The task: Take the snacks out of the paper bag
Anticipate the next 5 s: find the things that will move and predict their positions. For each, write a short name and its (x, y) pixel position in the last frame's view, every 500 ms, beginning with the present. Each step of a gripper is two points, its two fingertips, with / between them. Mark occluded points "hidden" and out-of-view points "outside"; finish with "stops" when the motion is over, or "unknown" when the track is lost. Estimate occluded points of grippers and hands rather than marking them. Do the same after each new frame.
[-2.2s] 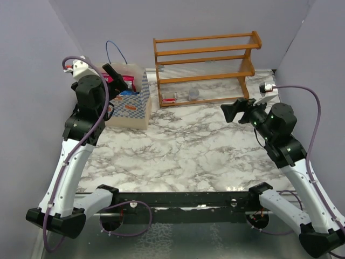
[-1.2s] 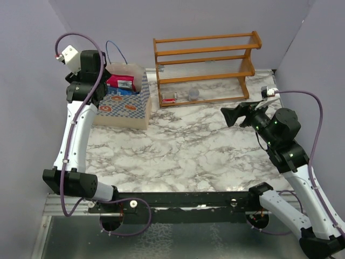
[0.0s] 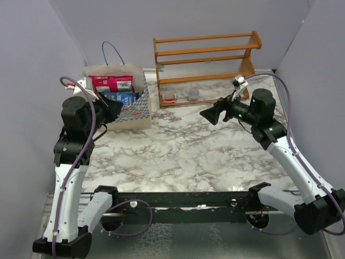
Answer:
checkered paper bag: (119, 98) (123, 111) (125, 120) (126, 124) (129, 124) (146, 124) (160, 123) stops
red chip bag: (112, 86) (114, 101) (118, 110) (121, 112) (125, 113) (148, 110) (168, 109) stops
blue Kettle chip bag: (118, 101) (123, 116) (123, 127) (124, 129) (126, 127) (139, 124) (153, 122) stops
robot's left gripper: (122, 103)/(123, 103) (141, 125)/(142, 125) (112, 134)/(112, 134) (98, 135)/(98, 135) (101, 123)/(101, 123) (111, 106)/(111, 105) (140, 103)/(140, 103) (128, 125)/(130, 125) (122, 134)/(124, 133) stops
robot's right gripper: (201, 112)/(214, 104) (176, 108)/(186, 96) (142, 99)/(155, 86) (125, 87)/(135, 73) (130, 78)/(131, 77) (170, 88)/(171, 87) (187, 91)/(189, 90) (178, 82)/(197, 74) (164, 91)/(181, 79) (153, 108)/(164, 99) (160, 117)/(172, 108)

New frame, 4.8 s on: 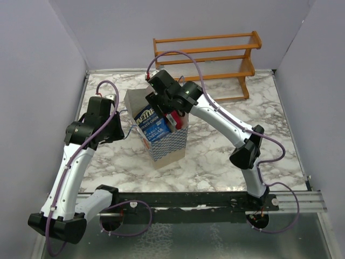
red chip bag: (168, 109) (167, 109) (169, 96) (185, 66) (271, 74) (240, 119) (248, 125) (251, 127) stops
robot's left gripper: (122, 135)/(124, 135) (121, 134)/(123, 134) (122, 134)/(124, 133) (123, 133)/(126, 133) (124, 133)/(126, 133) (124, 133)/(126, 133) (124, 133)/(126, 133) (123, 133)/(125, 133) (118, 146)/(119, 146) (119, 146)/(119, 146) (110, 126)/(122, 124)
robot's right gripper: (159, 113)/(171, 104) (164, 109)/(167, 107) (167, 95)/(168, 94) (197, 47)/(198, 47) (258, 61)/(259, 61) (253, 106)/(254, 106) (265, 119)/(266, 119) (227, 100)/(246, 98) (170, 80)/(185, 68) (144, 120)/(152, 111) (150, 119)/(159, 108)

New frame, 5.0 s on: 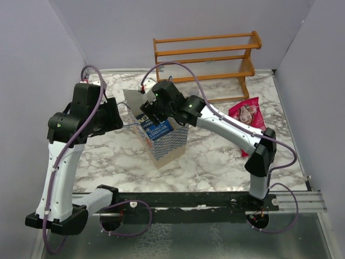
checkered paper bag: (158, 123) (158, 123) (158, 123) (157, 122) (156, 119) (161, 116) (165, 116) (158, 116) (134, 117) (143, 120) (150, 122)
blue Kettle chip bag: (154, 125) (154, 125) (154, 125) (152, 124) (150, 120) (156, 116) (163, 115) (156, 113) (136, 112) (144, 114) (150, 115)
robot's left gripper: (110, 126)/(122, 123) (104, 102)/(127, 94) (110, 119)/(127, 113) (124, 100)/(124, 100) (128, 85)/(128, 85) (151, 66)/(151, 66) (175, 66)/(175, 66) (138, 57)/(138, 57) (140, 66)/(140, 66) (163, 77)/(163, 77) (163, 80)/(163, 80)
robot's right gripper: (150, 119)/(159, 108) (152, 111)/(162, 100) (153, 112)/(163, 100) (156, 111)/(165, 102) (155, 118)/(162, 110) (152, 129)/(157, 120) (167, 125)/(174, 118) (162, 123)/(168, 118) (152, 119)/(157, 115) (159, 120)/(166, 117) (145, 114)/(157, 114)

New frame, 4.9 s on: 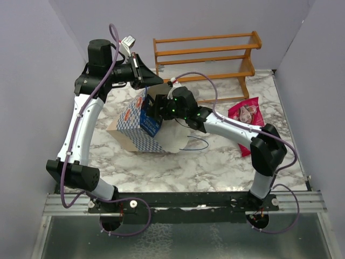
red chip bag: (251, 127) (251, 127) (251, 127) (251, 127) (251, 127) (251, 127) (251, 127) (249, 128) (244, 130) stops
blue Kettle chip bag: (150, 115) (150, 116) (150, 116) (149, 116) (158, 113) (191, 109) (234, 109) (252, 119) (240, 123) (237, 122) (237, 122)
robot's right gripper: (148, 113)/(159, 112) (137, 110)/(154, 111) (136, 111)/(153, 113) (150, 116)/(151, 116) (155, 114)/(156, 114) (190, 104)/(191, 104) (231, 105)/(232, 104) (254, 113)/(255, 113) (227, 114)/(242, 112) (201, 102)/(214, 98) (171, 127)/(175, 118)

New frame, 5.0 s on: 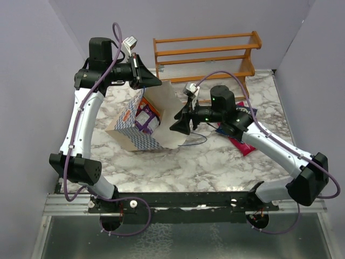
purple snack packet: (146, 120) (147, 120) (147, 120) (148, 120) (147, 120) (147, 120) (148, 123) (162, 119) (185, 111) (208, 104) (223, 120)
robot's right gripper: (170, 127)/(174, 118) (159, 123)/(162, 118) (154, 120)/(156, 116) (151, 117)/(153, 113) (143, 125)/(150, 109) (141, 127)/(146, 113) (144, 123)/(144, 122) (147, 119)/(148, 118) (159, 112)/(159, 111) (209, 99)/(210, 99) (230, 114)/(231, 114)

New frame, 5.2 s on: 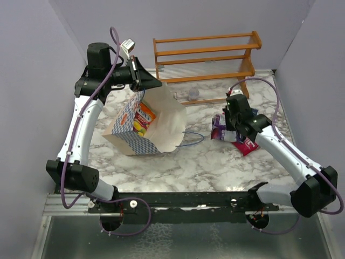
checkered paper bag: (147, 122) (147, 122) (148, 124) (148, 127) (150, 131) (150, 130) (152, 133) (154, 132) (153, 130) (152, 127) (152, 127)
purple snack packet: (226, 128) (229, 142) stops
orange candy packet: (141, 119) (141, 119) (142, 120) (144, 121) (146, 123) (146, 125) (148, 126) (149, 126) (148, 126) (144, 125) (144, 125)
robot's left gripper: (162, 83)/(162, 83) (162, 85)/(162, 85) (162, 87)/(162, 87) (165, 90)/(165, 90) (168, 95)/(168, 95) (170, 96)/(170, 96) (170, 95)/(170, 95) (172, 97)/(172, 97) (173, 96)/(173, 96) (165, 91)/(165, 91) (165, 93)/(165, 93)
robot's right gripper: (229, 123)/(230, 122) (229, 137)/(241, 139) (218, 115)/(235, 114) (197, 116)/(204, 108) (164, 135)/(166, 126) (146, 134)/(150, 124) (141, 130)/(149, 114) (137, 133)/(145, 116) (140, 124)/(140, 124) (144, 124)/(144, 124) (140, 128)/(145, 119)

